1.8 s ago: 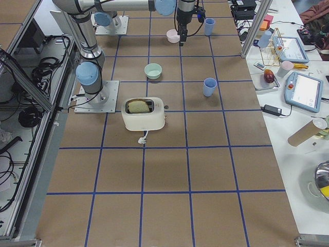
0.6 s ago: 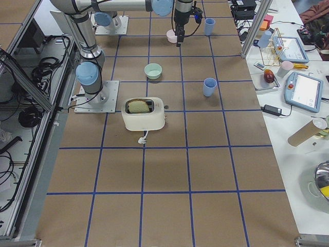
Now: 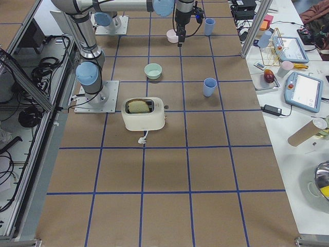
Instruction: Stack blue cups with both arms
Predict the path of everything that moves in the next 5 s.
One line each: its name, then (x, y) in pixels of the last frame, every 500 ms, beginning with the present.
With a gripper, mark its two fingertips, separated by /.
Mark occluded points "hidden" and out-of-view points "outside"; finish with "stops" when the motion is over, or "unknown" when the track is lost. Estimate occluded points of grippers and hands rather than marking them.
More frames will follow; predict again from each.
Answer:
blue cup: (209, 87) (209, 87) (209, 87) (209, 87) (209, 87) (209, 87) (208, 86) (206, 77) (203, 60) (203, 56) (204, 52)
robot's left gripper: outside outside outside (201, 1)/(203, 7) (210, 15)/(212, 22) (209, 22)/(210, 28) (210, 25)/(210, 26) (209, 28)/(210, 29) (206, 44)/(206, 44) (203, 46)/(203, 49) (203, 20)/(205, 27)
robot's right gripper: (178, 36)/(180, 46) (182, 39)/(183, 49) (201, 46)/(205, 57) (216, 67)/(222, 78) (213, 79)/(219, 90) (210, 83)/(216, 94) (209, 88)/(212, 94) (209, 82)/(209, 82) (203, 61)/(203, 61) (205, 64)/(206, 65) (207, 62)/(207, 63)

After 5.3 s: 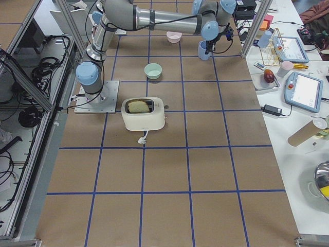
blue cup: hidden (199, 34) (199, 35) (201, 36) (202, 37) (204, 38) (204, 40) (204, 42) stops
robot's left gripper: (198, 2)/(201, 8) outside outside stops
robot's right gripper: (206, 54)/(206, 54) (200, 36)/(200, 36) (199, 37)/(199, 37) (201, 37)/(201, 38) (202, 38)/(202, 38) (203, 39)/(203, 40) (205, 40)/(205, 40) (207, 38)/(207, 42) (208, 30)/(208, 39) (196, 30)/(198, 41) (181, 31)/(182, 40)

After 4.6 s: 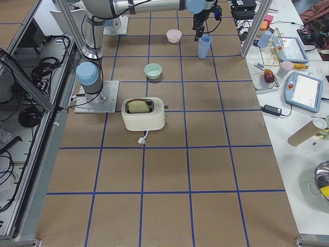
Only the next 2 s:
robot's right gripper: (194, 30)/(195, 41) (180, 31)/(182, 40) (177, 33)/(178, 42) (175, 36)/(176, 46) (175, 37)/(176, 47)

